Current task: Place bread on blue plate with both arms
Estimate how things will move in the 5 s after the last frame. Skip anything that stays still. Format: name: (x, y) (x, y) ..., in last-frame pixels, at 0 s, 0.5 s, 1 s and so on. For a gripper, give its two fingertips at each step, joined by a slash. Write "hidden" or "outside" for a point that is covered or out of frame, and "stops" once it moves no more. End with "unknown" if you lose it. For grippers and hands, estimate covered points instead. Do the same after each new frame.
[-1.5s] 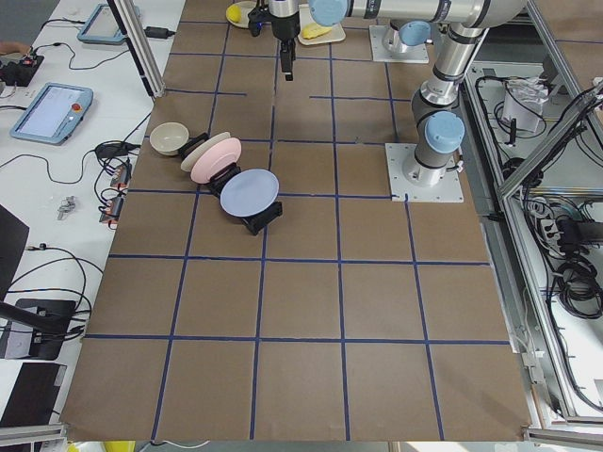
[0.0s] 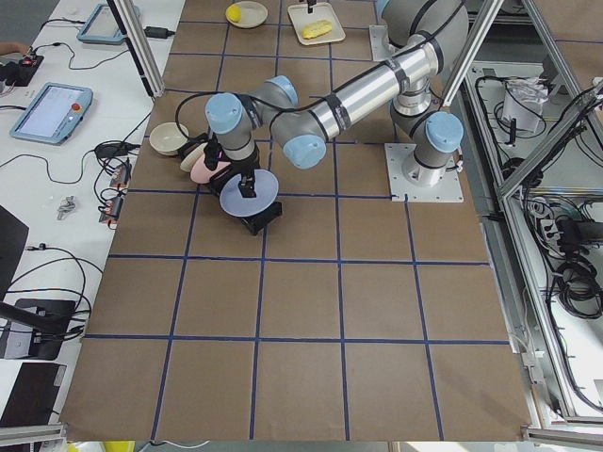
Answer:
blue plate: (250, 192) (250, 192) hidden hidden hidden hidden hidden hidden hidden hidden (274, 91)
yellow bread: (317, 29) (317, 29) (317, 29) (317, 29) (316, 25) (315, 20) (311, 13) (308, 5) (307, 2) (308, 5) (309, 8)
left gripper: (250, 197)/(246, 194) (233, 228)/(228, 225) (232, 229)/(228, 225) (234, 225)/(230, 221) (233, 221)/(229, 218) (237, 207)/(234, 205) (254, 167)/(252, 165) (272, 127)/(270, 125) (278, 107)/(276, 104) (271, 105)/(270, 102) (265, 104)/(264, 100)
right gripper: (311, 13)/(309, 8) (315, 24)/(312, 19) (317, 30)/(314, 24) (318, 35)/(316, 28) (315, 30)/(313, 24) (313, 26)/(311, 21) outside outside outside outside (305, 11)/(304, 6)

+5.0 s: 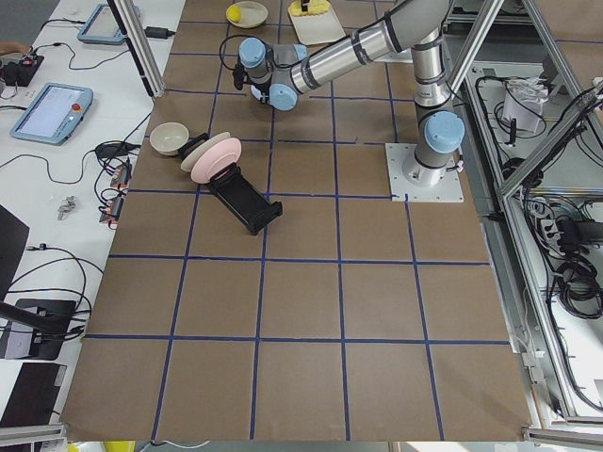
yellow bread: (309, 8) hidden hidden (269, 84) stops
left gripper: (265, 104)/(264, 100) (266, 106)/(265, 101) (275, 97)/(274, 92) (283, 88)/(282, 83) (283, 85)/(282, 81) stops
right gripper: (305, 11)/(304, 6) (294, 26)/(293, 20) (279, 59)/(278, 53) (266, 87)/(265, 80) (264, 83)/(263, 77) (262, 81)/(261, 74) outside outside outside outside outside

